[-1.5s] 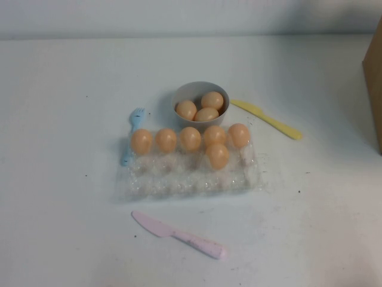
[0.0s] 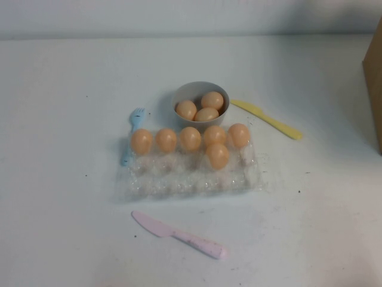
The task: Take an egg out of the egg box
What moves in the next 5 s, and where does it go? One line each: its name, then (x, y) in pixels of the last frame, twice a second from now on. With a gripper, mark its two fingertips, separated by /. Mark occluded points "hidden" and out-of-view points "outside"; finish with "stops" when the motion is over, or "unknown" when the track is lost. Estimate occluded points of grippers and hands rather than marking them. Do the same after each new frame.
robot's left gripper: outside outside outside outside outside (38, 171)/(38, 171) (98, 105)/(98, 105) (129, 101)/(140, 125) (141, 114)/(148, 145) (136, 117)/(141, 147) (140, 122)/(146, 151)

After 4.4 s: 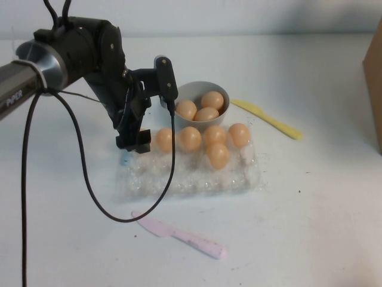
robot's left gripper: (139, 119)/(144, 149) (140, 122)/(146, 151) (141, 127)/(145, 145) (140, 127)/(142, 135) (138, 118)/(142, 134) (137, 121)/(143, 146) (139, 126)/(142, 142) (139, 127)/(141, 138) (137, 118)/(138, 126) (140, 115)/(146, 140) (142, 125)/(147, 150)

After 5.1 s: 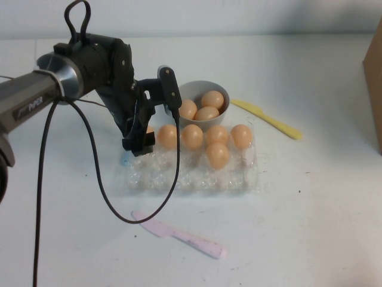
brown egg: (144, 138) (147, 137) (163, 119) (179, 101) (192, 88) stops
robot's left gripper: (142, 126)/(147, 149) (143, 129)/(146, 144) (138, 109)/(141, 125) (179, 60)/(189, 74) (184, 81)/(197, 96) (166, 53)/(178, 66) (102, 94)/(103, 94) (37, 167)/(37, 168) (5, 217)/(6, 217) outside outside

